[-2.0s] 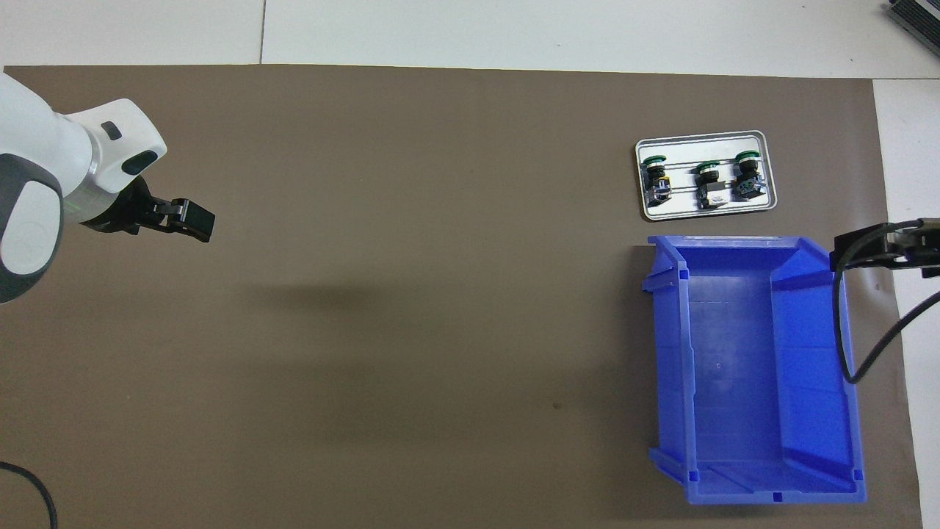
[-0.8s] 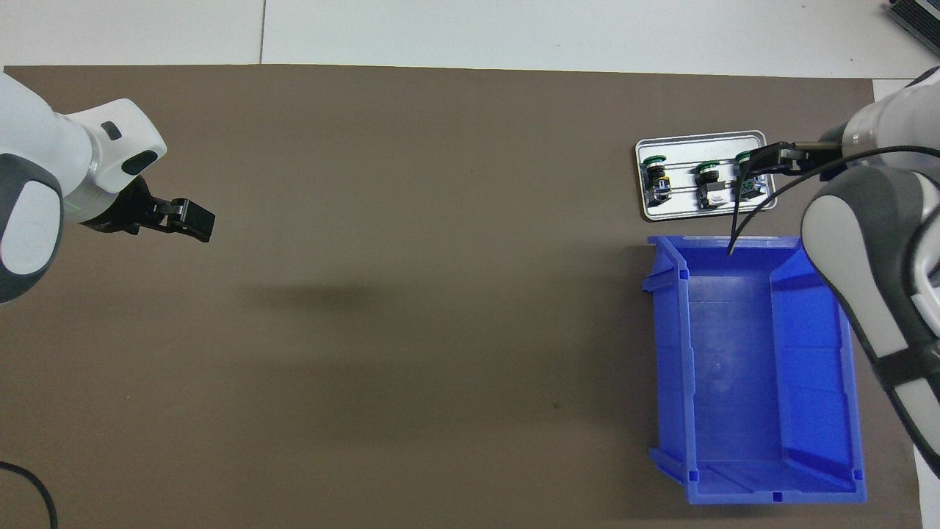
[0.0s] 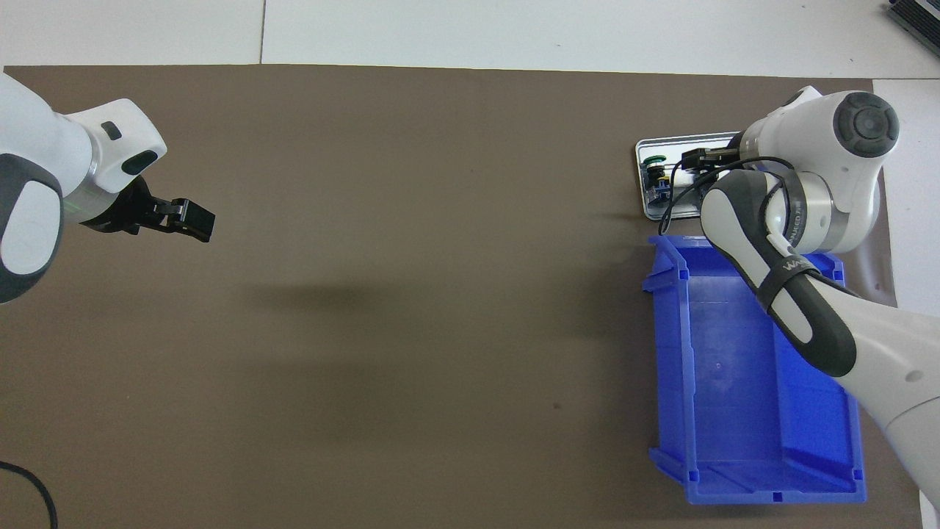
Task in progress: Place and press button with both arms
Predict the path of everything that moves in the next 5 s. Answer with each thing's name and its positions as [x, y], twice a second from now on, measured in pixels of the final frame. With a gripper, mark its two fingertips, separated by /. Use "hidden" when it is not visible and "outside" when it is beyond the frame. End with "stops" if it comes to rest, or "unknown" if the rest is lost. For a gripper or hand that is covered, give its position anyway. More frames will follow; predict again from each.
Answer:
green push button: [711, 185] [711, 184] [710, 174] [717, 138] hidden hidden hidden hidden [364, 285] stops
robot's left gripper: [203, 232]/[136, 226] [203, 232]/[136, 226] [203, 232]/[136, 226] [203, 232]/[136, 226] [203, 232]/[136, 226] [203, 232]/[136, 226] [210, 233]/[144, 225] [213, 235]/[151, 215] [232, 237]/[182, 204] [234, 238]/[191, 196] [270, 255]/[243, 205]
robot's right gripper: [737, 165]/[689, 166] [725, 181]/[687, 184] [720, 170]/[699, 170] [727, 129]/[709, 115] [645, 157]/[638, 133] [514, 210]/[513, 185] [425, 265]/[427, 242] [372, 280]/[373, 257] [365, 299]/[365, 278] [366, 306]/[365, 256] [443, 263]/[428, 208]

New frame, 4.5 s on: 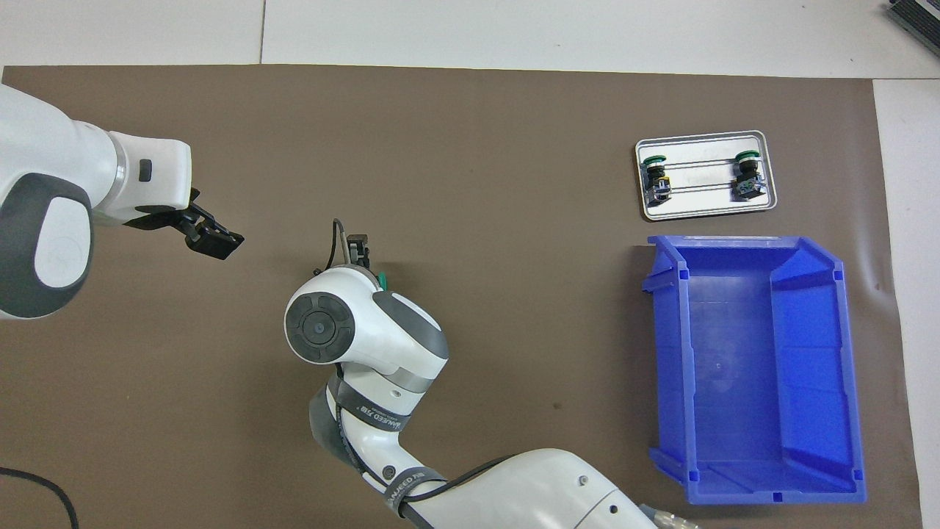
green push button: [364, 285] [364, 285] [364, 285] [364, 285] [364, 285] [364, 285] [364, 285] [364, 281] [368, 277] [381, 264] [365, 245]
robot's left gripper: [234, 238]/[192, 196] [271, 256]/[245, 206] [334, 283]/[313, 232] [360, 286]/[341, 239] [378, 294]/[362, 248] [378, 298]/[365, 252] [374, 303]/[364, 261] [373, 288]/[369, 270] [375, 286]/[369, 269] [389, 271]/[381, 256] [374, 254]/[367, 239]
robot's right gripper: [366, 306]/[364, 255] [448, 262]/[432, 206] [615, 206]/[575, 160] [756, 193]/[692, 170] [890, 233]/[806, 217] [937, 240]/[846, 227] [934, 246]/[845, 234] [935, 236]/[847, 228] outside/[858, 231] [927, 240]/[842, 228] [924, 240]/[838, 228]

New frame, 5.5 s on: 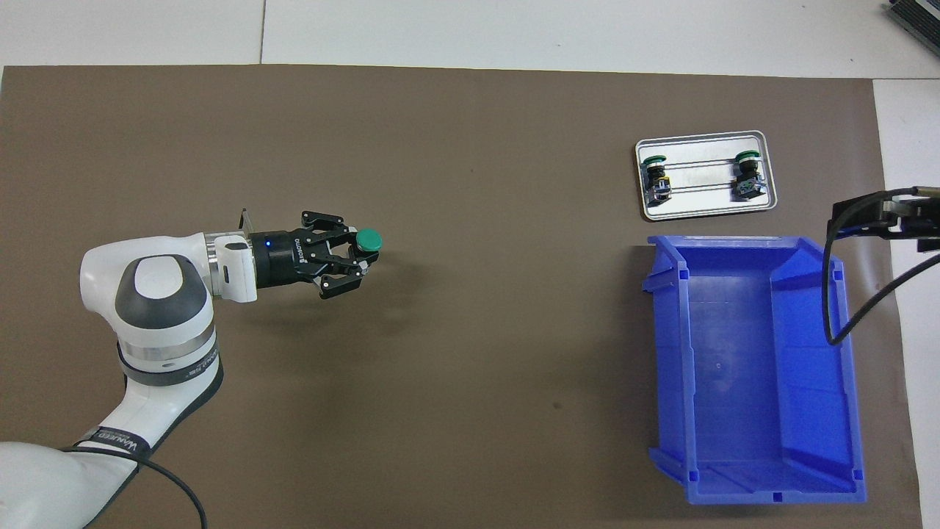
green push button: [367, 242] [364, 265] [355, 300] [355, 305] [360, 312] [365, 320] [366, 325] stops
robot's left gripper: [377, 251]/[371, 234] [374, 280]/[370, 262] [368, 308]/[365, 289] [366, 312]/[364, 292] [371, 318]/[369, 298] [377, 329]/[376, 310] [377, 332]/[375, 308] [374, 342]/[370, 299] [362, 342]/[360, 287] [342, 299]/[345, 247] [311, 222]/[321, 184]

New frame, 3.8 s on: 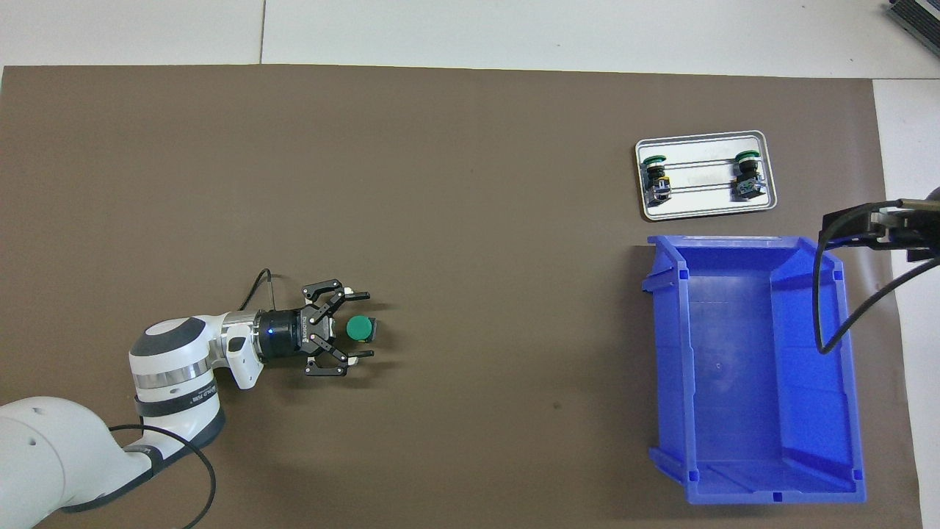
robot's left gripper: [370, 347]/[366, 294] [350, 321]/[349, 266] [326, 263]/[334, 217] [304, 190]/[307, 166] [323, 197]/[285, 187] [324, 197]/[286, 187] [328, 209]/[286, 198] [373, 224]/[325, 216] [372, 279]/[344, 275] [370, 327]/[369, 327] [353, 318]/[352, 318]

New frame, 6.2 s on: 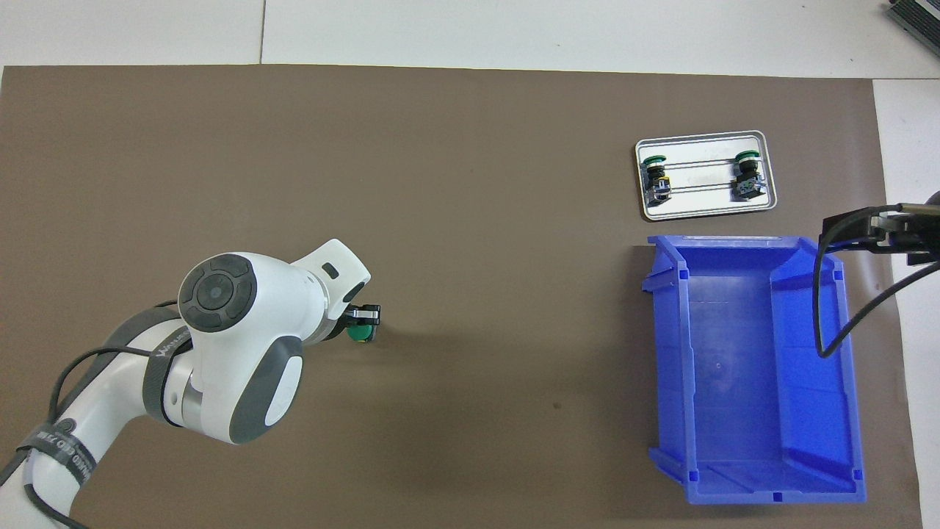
robot's left gripper: [356, 314]/[355, 314] [356, 317]/[356, 317] [357, 315]/[357, 315] [358, 300]/[357, 300] [261, 255]/[261, 255] [140, 229]/[140, 229] [131, 222]/[88, 220] [153, 229]/[72, 224] [167, 258]/[88, 253] [165, 245]/[85, 242] [158, 226]/[77, 223]

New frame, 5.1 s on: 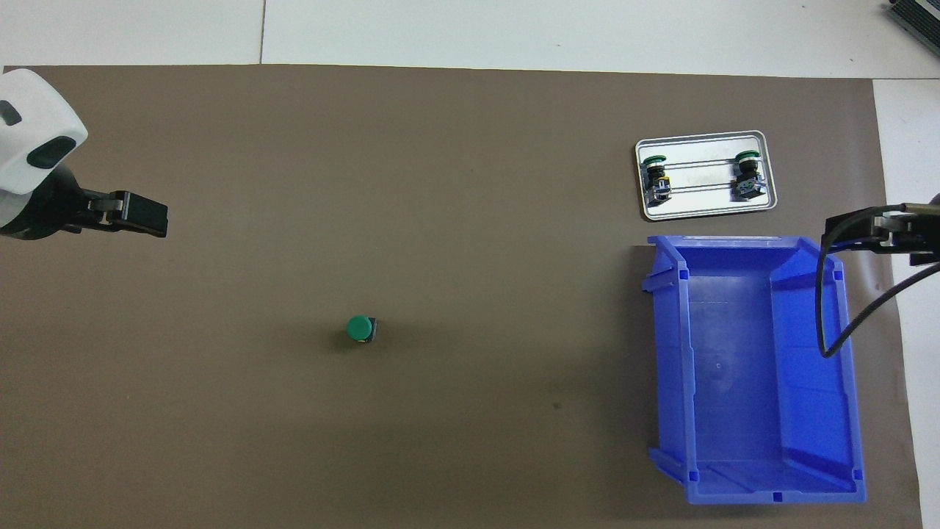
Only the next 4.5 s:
robot's right gripper: [912, 255]/[828, 244] [912, 255]/[828, 244] [912, 255]/[828, 244] [884, 247]/[802, 236] [653, 268]/[583, 255] [459, 296]/[400, 279] [392, 300]/[339, 287] [386, 316]/[334, 304] [389, 339]/[340, 329] [375, 333]/[355, 330]

